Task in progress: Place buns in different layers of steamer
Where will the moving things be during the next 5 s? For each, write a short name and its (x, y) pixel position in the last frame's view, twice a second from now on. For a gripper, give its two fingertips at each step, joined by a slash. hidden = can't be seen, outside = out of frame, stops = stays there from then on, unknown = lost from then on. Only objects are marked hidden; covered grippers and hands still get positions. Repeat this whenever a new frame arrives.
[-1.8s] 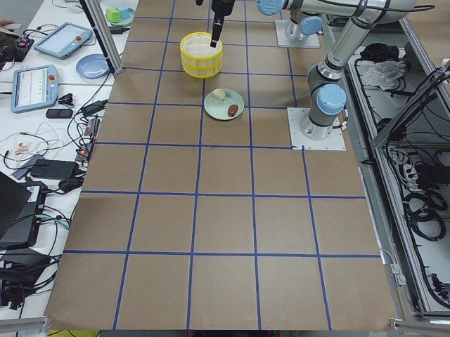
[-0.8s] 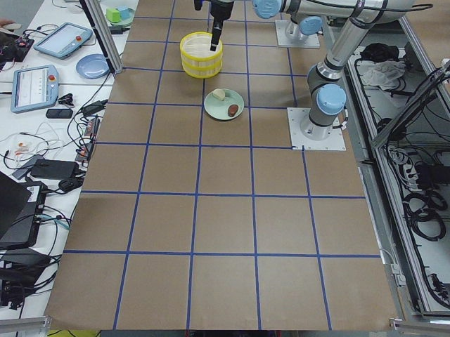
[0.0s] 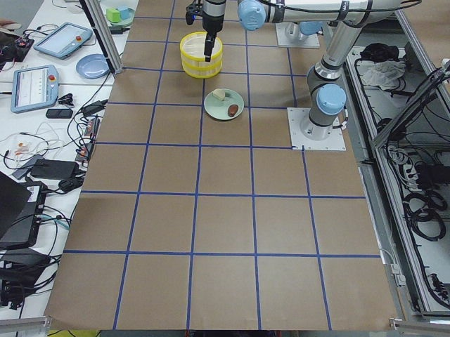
white bun: (219, 94) (219, 94) (219, 94) (219, 94) (219, 94) (219, 94) (219, 94) (217, 92) (213, 82) (207, 68) (202, 58)
yellow steamer layer: (201, 50) (201, 50) (201, 50) (201, 50) (201, 50) (201, 50) (201, 50) (201, 49) (202, 38) (204, 21) (206, 9)
robot's left gripper: (208, 62)/(211, 49) (212, 72)/(216, 58) (216, 81)/(220, 66) (217, 89)/(220, 75) (215, 96)/(218, 82) (217, 99)/(220, 85) (219, 100)/(222, 87) (219, 95)/(219, 91) (212, 84)/(213, 83) (208, 70)/(208, 69) (200, 54)/(200, 53)
robot's right gripper: outside outside outside outside outside (206, 15)/(208, 6) (205, 34)/(206, 25) (205, 39)/(206, 34) (205, 35)/(205, 34) (206, 15)/(206, 14) outside

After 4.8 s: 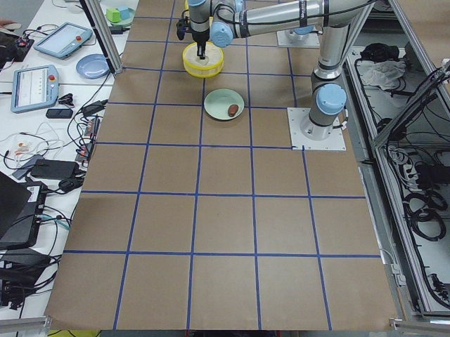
white bun: (203, 60) (200, 54) (198, 49) (198, 51) (199, 52) (200, 53) hidden hidden hidden hidden hidden
yellow steamer layer: (205, 11) (208, 5) (210, 2) (208, 3) (206, 4) (203, 9) (196, 26) (198, 40) (201, 44) stops
robot's left gripper: (203, 60)/(204, 59) (197, 48)/(197, 47) (197, 46)/(197, 45) (198, 49)/(200, 41) (196, 55)/(198, 40) (197, 67)/(198, 55) (204, 79)/(203, 68) (214, 95)/(212, 83) (223, 103)/(221, 92) (225, 108)/(224, 97) (229, 112)/(229, 102)
robot's right gripper: outside outside outside outside outside outside (202, 16)/(202, 15) (204, 28)/(205, 27) (207, 32)/(207, 31) stops

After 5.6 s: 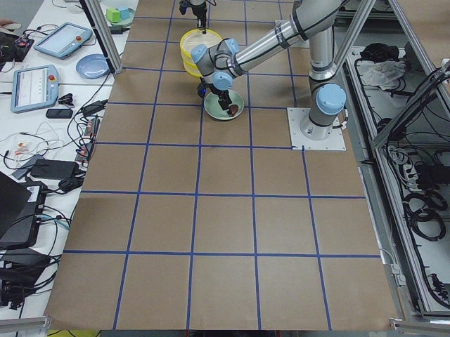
brown bun: (233, 110) (227, 104) (220, 98) (214, 91) (210, 75) (206, 58) (202, 43) (203, 40) stops
robot's left gripper: (231, 114)/(231, 104) (229, 110)/(229, 105) (223, 102)/(223, 101) (212, 92)/(212, 91) (205, 77)/(205, 76) (201, 58)/(200, 57) (200, 43)/(200, 42) (203, 37)/(203, 36) (202, 42)/(202, 33) (201, 50)/(200, 35) (206, 53)/(206, 40)
robot's right gripper: (206, 35)/(206, 33) (206, 36)/(206, 35) (208, 37)/(208, 36) (207, 38)/(208, 33) (203, 18)/(205, 7) outside outside stops

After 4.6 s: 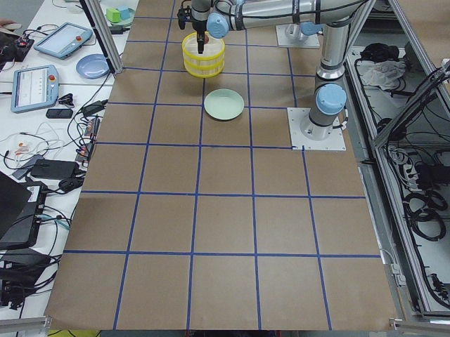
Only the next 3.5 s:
robot's left gripper: (201, 53)/(200, 39) (209, 51)/(209, 38) (214, 43)/(213, 30) (213, 48)/(212, 34) (214, 51)/(213, 37) stops

